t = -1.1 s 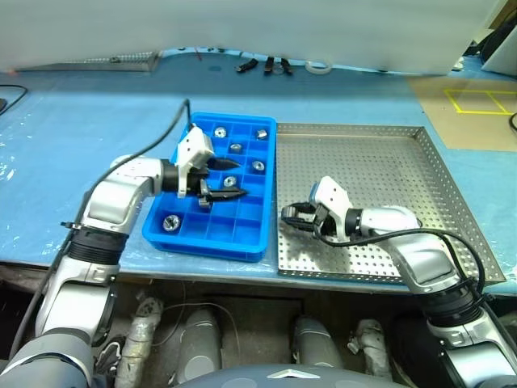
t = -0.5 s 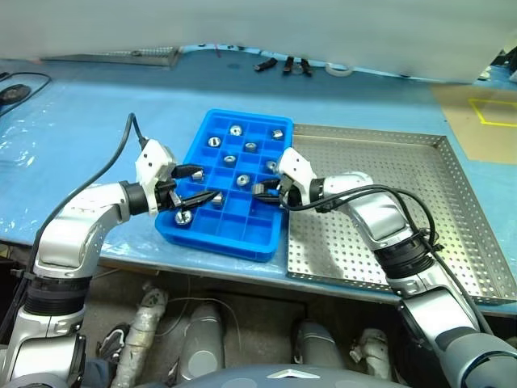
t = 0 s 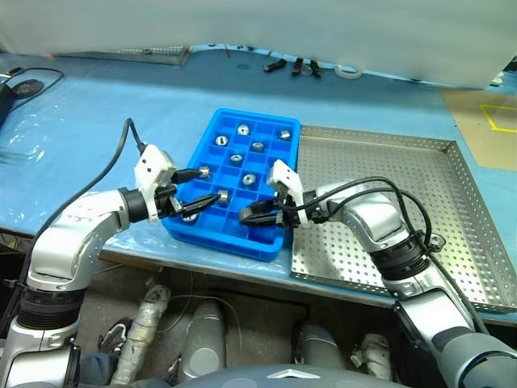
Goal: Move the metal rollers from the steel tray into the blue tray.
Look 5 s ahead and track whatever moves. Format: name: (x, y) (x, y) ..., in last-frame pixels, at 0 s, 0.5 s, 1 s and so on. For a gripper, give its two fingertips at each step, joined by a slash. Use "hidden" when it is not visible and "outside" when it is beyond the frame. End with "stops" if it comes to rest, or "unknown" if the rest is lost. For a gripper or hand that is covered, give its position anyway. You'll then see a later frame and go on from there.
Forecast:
metal roller: (246, 214) (240, 224) (235, 230) (220, 234) (215, 237) (217, 236) (217, 236) (222, 235) (229, 233) (237, 231) (235, 232)
metal roller: (434, 242) (432, 242) (426, 239) hidden (390, 227) (390, 225) (364, 195) (331, 194) (298, 202) (265, 209) (263, 206)
left gripper: (203, 172)/(221, 196) (207, 174)/(223, 198) (255, 163)/(268, 189) (308, 168)/(316, 196) (317, 172)/(322, 201) (310, 175)/(316, 203) (276, 175)/(283, 202) (255, 175)/(264, 201) (238, 175)/(250, 200) (221, 175)/(237, 199) (231, 158)/(248, 179)
right gripper: (245, 208)/(239, 221) (235, 209)/(230, 224) (297, 172)/(285, 187) (379, 199)/(361, 202) (396, 210)/(380, 210) (396, 213)/(384, 215) (365, 184)/(351, 187) (330, 179)/(316, 187) (296, 182)/(282, 197) (262, 185)/(249, 206) (296, 165)/(278, 180)

